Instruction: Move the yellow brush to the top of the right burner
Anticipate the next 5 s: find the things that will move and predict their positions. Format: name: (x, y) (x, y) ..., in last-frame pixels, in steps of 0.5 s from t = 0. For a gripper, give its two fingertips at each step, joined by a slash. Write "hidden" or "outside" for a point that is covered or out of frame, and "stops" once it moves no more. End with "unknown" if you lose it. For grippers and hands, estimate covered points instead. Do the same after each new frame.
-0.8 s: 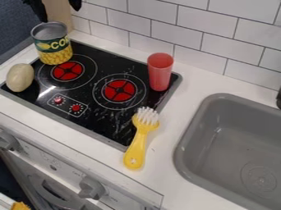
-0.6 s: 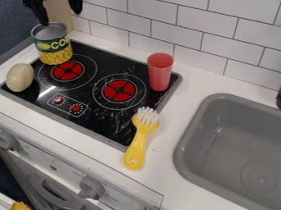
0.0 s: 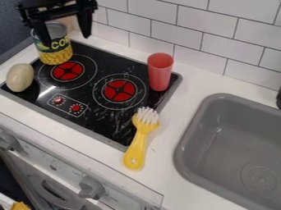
yellow brush with white bristles: (141, 137) (141, 137) (141, 137) (141, 137) (141, 135) (142, 132) (130, 101) (115, 49) (113, 39) (116, 46) (119, 57)
black robot gripper: (48, 46)/(86, 37) (70, 90)/(113, 89) (88, 112)/(131, 117) (107, 135)/(148, 145) (118, 140)/(150, 149) (127, 141)/(149, 147) (118, 113)/(141, 114) (106, 63)/(127, 59) (110, 51)/(124, 44) (116, 56)/(127, 48) (118, 67)/(128, 59)

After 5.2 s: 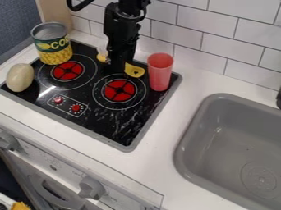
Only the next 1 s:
black robot gripper: (118, 72)/(129, 64) (120, 74)/(132, 64) (117, 65)/(135, 50)

